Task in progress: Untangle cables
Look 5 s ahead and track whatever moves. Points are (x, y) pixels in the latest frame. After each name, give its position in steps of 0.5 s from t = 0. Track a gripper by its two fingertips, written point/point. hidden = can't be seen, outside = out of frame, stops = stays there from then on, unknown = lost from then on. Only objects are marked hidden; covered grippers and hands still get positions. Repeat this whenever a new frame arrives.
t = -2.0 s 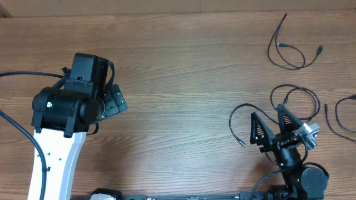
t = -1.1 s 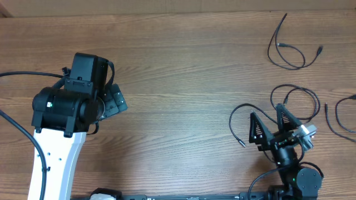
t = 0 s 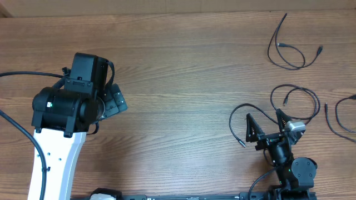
robot's left gripper: (82, 116)/(115, 101) (82, 116)/(115, 101) (82, 116)/(115, 101) (82, 116)/(115, 101) (82, 116)/(115, 101) (82, 116)/(115, 101) (88, 118)/(124, 107) (70, 149)/(106, 139) (73, 185)/(104, 178) (92, 162)/(123, 168) (111, 131)/(141, 142)

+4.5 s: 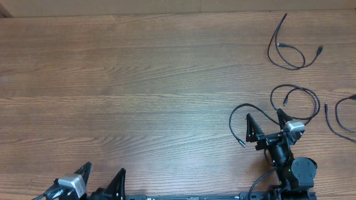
robot's left gripper: (92, 162)/(123, 168) (111, 131)/(141, 142) (127, 120)/(154, 131) (126, 117)/(153, 128) (122, 116)/(150, 125) (122, 116)/(150, 125) (122, 116)/(150, 125) (112, 115)/(141, 121) (103, 116)/(132, 118) (98, 117)/(128, 117) (98, 117)/(128, 117)

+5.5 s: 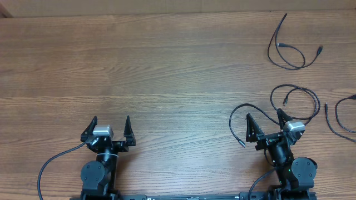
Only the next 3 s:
robot's right gripper: (251, 114)/(278, 110) (257, 112)/(285, 111) (259, 111)/(288, 111) stops

